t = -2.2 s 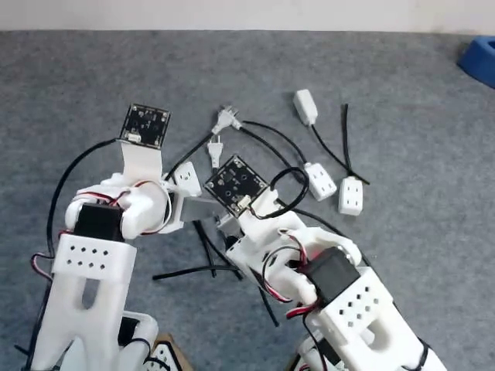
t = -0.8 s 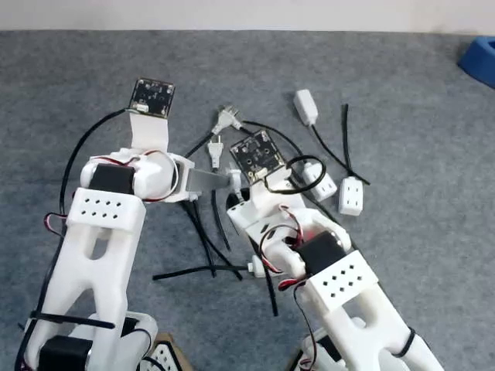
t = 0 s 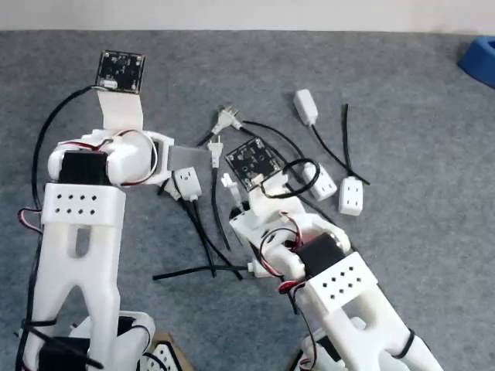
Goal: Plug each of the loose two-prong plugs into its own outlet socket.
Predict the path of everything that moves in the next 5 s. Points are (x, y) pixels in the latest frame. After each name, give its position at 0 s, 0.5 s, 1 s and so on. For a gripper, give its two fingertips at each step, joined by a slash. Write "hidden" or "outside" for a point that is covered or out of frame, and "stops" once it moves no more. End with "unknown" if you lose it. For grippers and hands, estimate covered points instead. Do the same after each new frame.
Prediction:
white two-prong plug: (232, 189) (231, 180) (224, 194) (223, 206) (244, 209) (266, 225) (264, 224) (287, 242) (286, 247) (285, 253) (285, 258)
left gripper: (213, 157)/(207, 164) (214, 182)/(209, 186) (212, 176)/(205, 180) (216, 190)/(208, 194) (199, 179)/(191, 185) (195, 196)/(188, 201) (196, 210)/(189, 213) stops
right gripper: (234, 207)/(244, 202) (235, 199)/(245, 195) (227, 212)/(237, 206) (224, 219)/(234, 214) (247, 222)/(257, 217) (261, 226)/(271, 221) (258, 223)/(268, 218) (282, 241)/(292, 237) (281, 247)/(292, 243) (280, 252)/(291, 249) (280, 258)/(291, 254)

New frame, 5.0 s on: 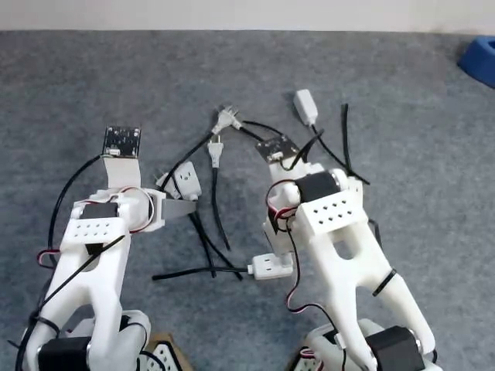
white outlet socket: (271, 266) (271, 266) (271, 266) (271, 266) (271, 266) (271, 264) (269, 260) (263, 237) hidden hidden hidden
white two-prong plug: (169, 185) (169, 185) (169, 185) hidden hidden (169, 185) (169, 185) (170, 185) (159, 182) stops
white two-prong plug: (215, 151) (215, 151) (215, 151) hidden hidden (215, 151) (215, 151) (215, 151) (212, 140) stops
left gripper: (196, 206)/(189, 210) (196, 206)/(189, 210) (208, 209)/(200, 212) (243, 229)/(230, 228) (269, 257)/(258, 245) (276, 283)/(271, 253) (269, 288)/(268, 251) (263, 257)/(261, 226) (161, 130)/(148, 112) (42, 108)/(23, 94) (46, 121)/(20, 102)
right gripper: (280, 258)/(291, 254) (278, 261)/(288, 257) (275, 249)/(292, 244) (335, 218)/(351, 219) (369, 220)/(384, 224) (376, 255)/(389, 260) (381, 257)/(394, 263) (371, 261)/(385, 266) (366, 262)/(380, 266) (354, 266)/(369, 268) (346, 268)/(361, 270)

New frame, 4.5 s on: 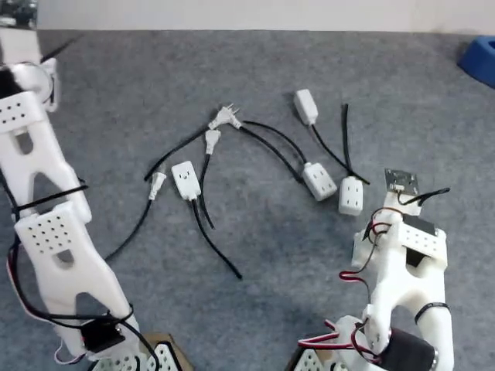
left gripper: (42, 108)/(23, 94) (46, 121)/(20, 102) (78, 141)/(44, 120) (139, 170)/(101, 146) (177, 196)/(148, 165) (208, 208)/(186, 173) (213, 208)/(193, 171) (242, 195)/(229, 164) (296, 200)/(290, 170) (317, 193)/(309, 172) (319, 189)/(311, 172)
right gripper: (354, 266)/(369, 268) (346, 268)/(361, 270) (336, 273)/(352, 273) (324, 270)/(339, 269) (311, 254)/(327, 252) (323, 250)/(340, 249) (344, 250)/(360, 252) (401, 262)/(412, 270) (460, 282)/(467, 294) (420, 279)/(428, 290) (406, 276)/(415, 287)

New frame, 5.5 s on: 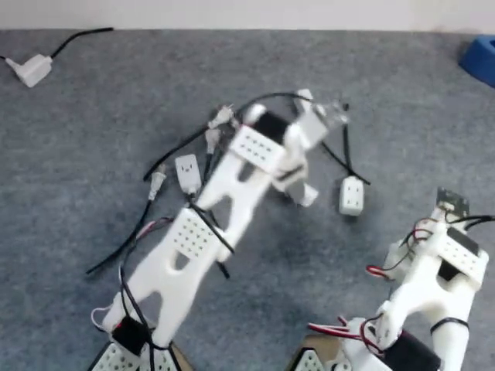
white outlet socket: (299, 189) (291, 197) (289, 197) (289, 197) (289, 198) (284, 197) (282, 194) (282, 194) (282, 194) (283, 195) (281, 201)
left gripper: (298, 204)/(291, 178) (281, 184)/(277, 176) (276, 199)/(274, 178) (265, 209)/(266, 181) (284, 215)/(279, 185) (276, 221)/(278, 187) (268, 182)/(267, 162) (274, 177)/(270, 162) (283, 183)/(277, 169) (284, 191)/(278, 175) (275, 207)/(275, 182)
right gripper: (385, 274)/(398, 281) (383, 271)/(395, 277) (382, 271)/(395, 277) (382, 271)/(394, 277) (384, 271)/(396, 277) (386, 268)/(399, 275) (387, 267)/(399, 274) (384, 267)/(396, 273) (380, 266)/(393, 272) stops

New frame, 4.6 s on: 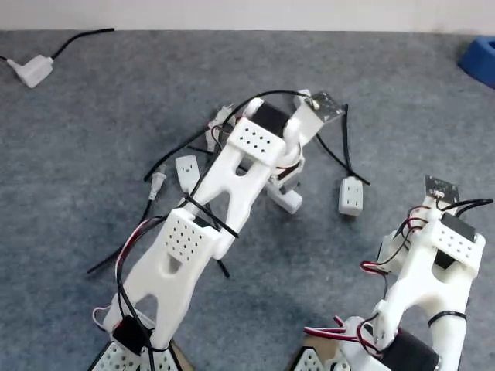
white outlet socket: (283, 196) (281, 202) (280, 202) (280, 202) (280, 204) (282, 211) hidden hidden hidden hidden (232, 260)
white outlet socket: (188, 174) (188, 174) (188, 174) (188, 174) (187, 177) (183, 190) (170, 206) hidden (152, 213) (151, 218) (149, 224)
left gripper: (284, 193)/(278, 176) (272, 210)/(275, 184) (268, 210)/(274, 184) (263, 209)/(273, 184) (262, 212)/(274, 187) (274, 227)/(280, 199) (253, 215)/(251, 188) (211, 177)/(202, 155) (176, 130)/(166, 114) (236, 211)/(232, 188) (235, 272)/(241, 244)
right gripper: (379, 266)/(392, 272) (379, 266)/(392, 272) (377, 268)/(390, 274) (375, 270)/(388, 276) (374, 272)/(387, 277) (374, 272)/(387, 277) (372, 274)/(385, 279) (370, 273)/(384, 279) (368, 273)/(382, 278) stops

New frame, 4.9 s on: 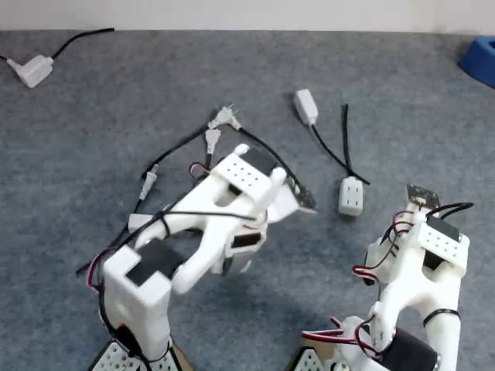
white outlet socket: (232, 260) hidden hidden (304, 231) (304, 232) (305, 232) (303, 232) (298, 231) (287, 228) (290, 226) (302, 231)
left gripper: (225, 275)/(232, 247) (276, 261)/(279, 232) (295, 251)/(297, 223) (293, 244)/(296, 218) (279, 223)/(277, 190) (201, 187)/(177, 162) (124, 164)/(82, 149) (112, 172)/(70, 152) (95, 177)/(53, 155) (81, 184)/(37, 161) (78, 189)/(32, 164)
right gripper: (367, 275)/(381, 281) (368, 275)/(382, 281) (370, 275)/(384, 280) (374, 274)/(388, 279) (381, 266)/(394, 272) (362, 223)/(377, 227) (313, 174)/(330, 174) (245, 150)/(262, 146) (219, 156)/(235, 148) (233, 162)/(248, 155) (250, 165)/(266, 158)

